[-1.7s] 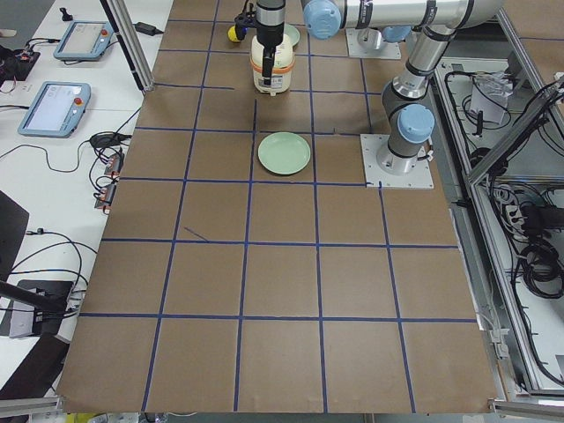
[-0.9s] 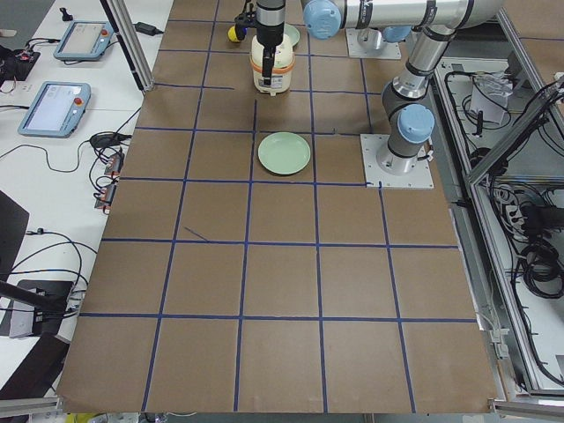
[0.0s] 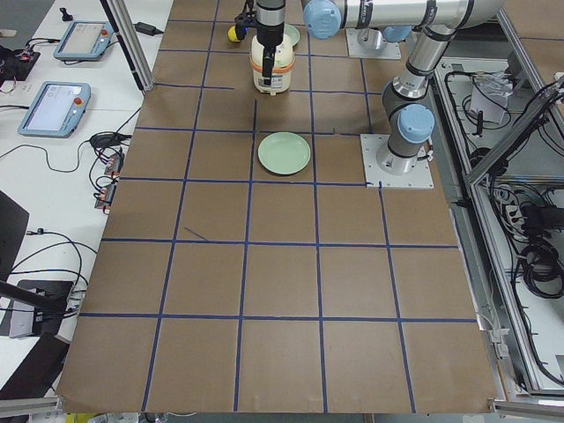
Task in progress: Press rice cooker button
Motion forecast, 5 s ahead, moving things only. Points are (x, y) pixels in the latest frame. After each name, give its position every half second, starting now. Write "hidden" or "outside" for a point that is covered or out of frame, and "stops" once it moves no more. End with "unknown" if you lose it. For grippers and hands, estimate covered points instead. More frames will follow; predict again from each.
cream rice cooker lid: (272, 48) (272, 44) (272, 40) (273, 37) stops

